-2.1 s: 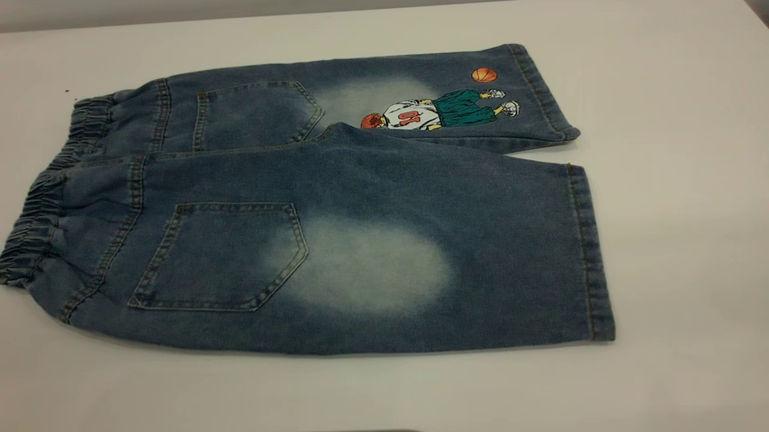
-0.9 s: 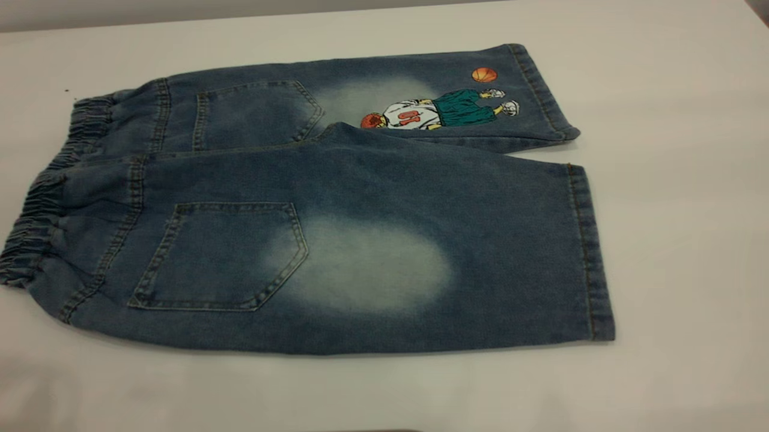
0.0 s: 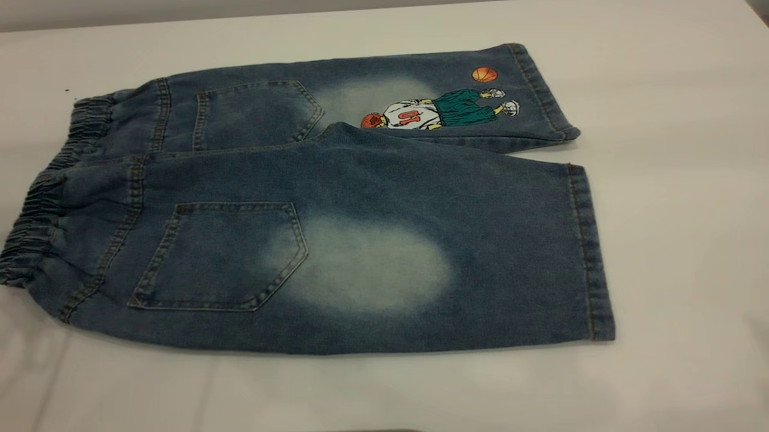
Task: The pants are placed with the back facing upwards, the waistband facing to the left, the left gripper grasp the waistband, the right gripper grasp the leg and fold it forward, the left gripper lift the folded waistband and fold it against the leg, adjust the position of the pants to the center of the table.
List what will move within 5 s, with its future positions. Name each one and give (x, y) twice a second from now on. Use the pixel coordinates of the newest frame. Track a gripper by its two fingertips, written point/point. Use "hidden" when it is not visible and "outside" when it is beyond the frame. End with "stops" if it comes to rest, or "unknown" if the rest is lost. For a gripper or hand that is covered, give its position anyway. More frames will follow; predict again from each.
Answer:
blue denim pants: (320, 204) (320, 204) (326, 200) (323, 199) (320, 200) (319, 200) (311, 181) (302, 163) (300, 139) (319, 103) (324, 103)
left gripper: outside (44, 269)/(49, 250) (49, 225)/(56, 217) (31, 161)/(40, 155) (20, 138)/(30, 132) (20, 137)/(30, 131) (14, 111)/(23, 104) (7, 85)/(16, 78) (8, 68)/(17, 59) (32, 81)/(46, 64) (82, 76)/(101, 66)
right gripper: outside outside outside (610, 298)/(595, 228) (584, 328)/(569, 276) (544, 371)/(530, 345) (533, 290)/(521, 270) (522, 208)/(511, 195) (514, 146)/(505, 138) outside outside

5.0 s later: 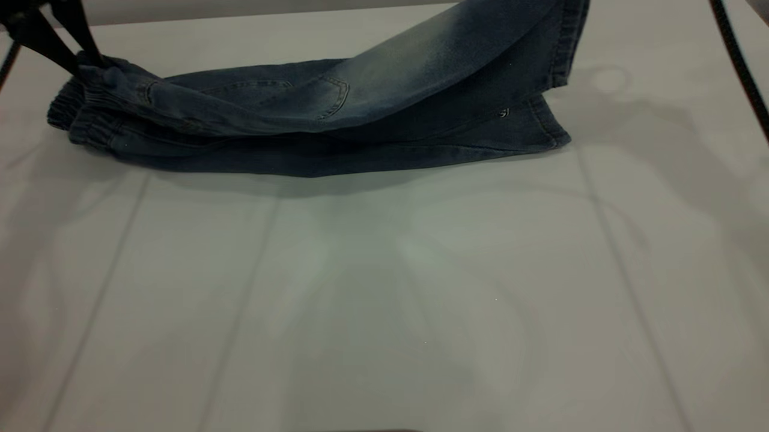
blue denim pants: (324, 103) (319, 103) (320, 108) (322, 112) (316, 115) (306, 116) (268, 106) (327, 102) (372, 106) (384, 108) (397, 111)
left gripper: (82, 76)/(101, 66) (101, 58)/(122, 53) (80, 70)/(117, 67) (59, 82)/(112, 81) (63, 103)/(105, 102) (81, 128)/(96, 126) (32, 70)/(43, 66) outside (364, 42)/(376, 40) outside outside
right gripper: outside (562, 10)/(552, 7) (546, 11)/(538, 4) (531, 12)/(524, 1) outside outside outside outside outside outside outside

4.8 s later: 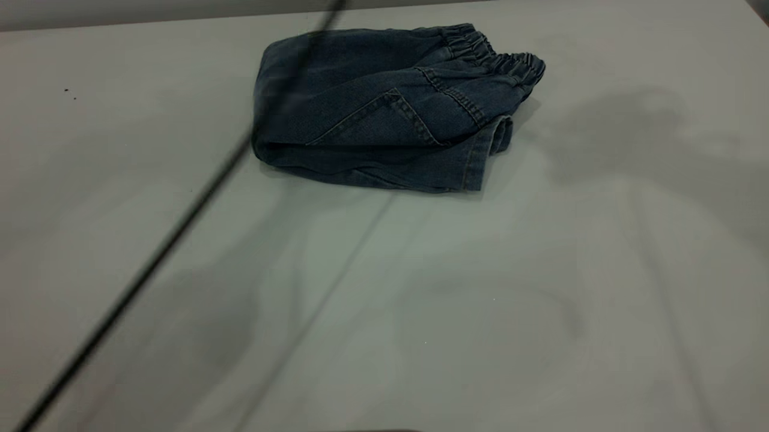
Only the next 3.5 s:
blue denim pants: (390, 109) (403, 112) (416, 116) (423, 118) stops

